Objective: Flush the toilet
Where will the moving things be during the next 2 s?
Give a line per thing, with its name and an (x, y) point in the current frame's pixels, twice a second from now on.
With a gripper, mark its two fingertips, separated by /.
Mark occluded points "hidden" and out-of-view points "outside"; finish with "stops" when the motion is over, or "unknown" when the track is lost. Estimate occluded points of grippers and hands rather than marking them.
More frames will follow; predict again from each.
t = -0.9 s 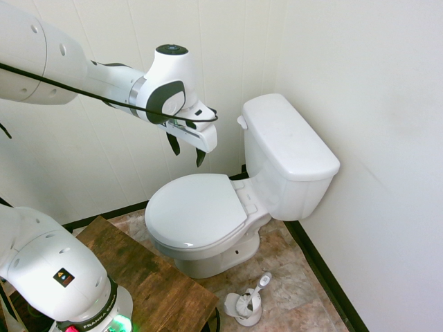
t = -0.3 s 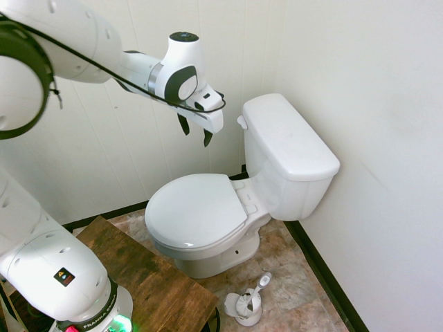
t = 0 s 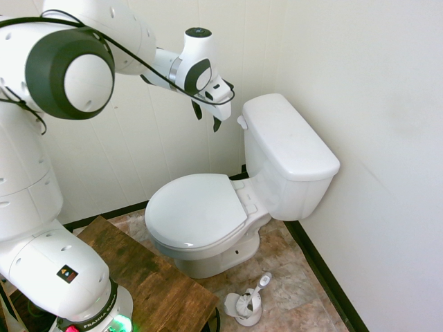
robot gripper: (199, 120)/(215, 132) (221, 112)/(230, 122) (234, 109)/(239, 114) (238, 113)/(240, 115) (239, 118)/(241, 119)

